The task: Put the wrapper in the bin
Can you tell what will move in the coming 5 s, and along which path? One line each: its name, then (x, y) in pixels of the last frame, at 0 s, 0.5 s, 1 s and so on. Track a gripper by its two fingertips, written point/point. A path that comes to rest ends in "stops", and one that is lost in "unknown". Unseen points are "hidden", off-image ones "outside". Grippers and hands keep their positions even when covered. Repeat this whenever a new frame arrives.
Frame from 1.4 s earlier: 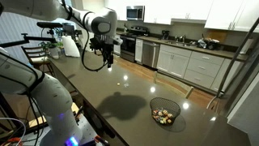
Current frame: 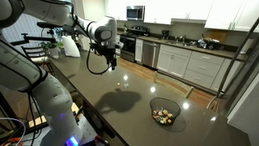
small clear wrapper: (126, 85) (126, 85) (126, 85) (126, 85) (127, 85) (129, 84) (131, 82) (139, 76) (144, 81) (148, 89) (154, 93)
gripper: (113, 70)/(109, 65) (120, 73)/(114, 69) (126, 79)/(119, 75) (129, 83)/(122, 81) (131, 85)/(126, 84) (130, 86)/(128, 86) (132, 84)/(131, 84) (139, 77)/(139, 77) (145, 82)/(145, 81) (148, 90)/(147, 90) (154, 93)/(154, 93)

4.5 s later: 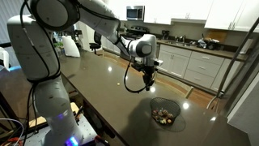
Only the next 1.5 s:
small clear wrapper: (148, 90) (154, 93) (161, 96) (165, 97)
gripper: (148, 91)/(148, 90) (154, 94)/(154, 93) (162, 97)/(161, 96) (165, 97)/(162, 94)

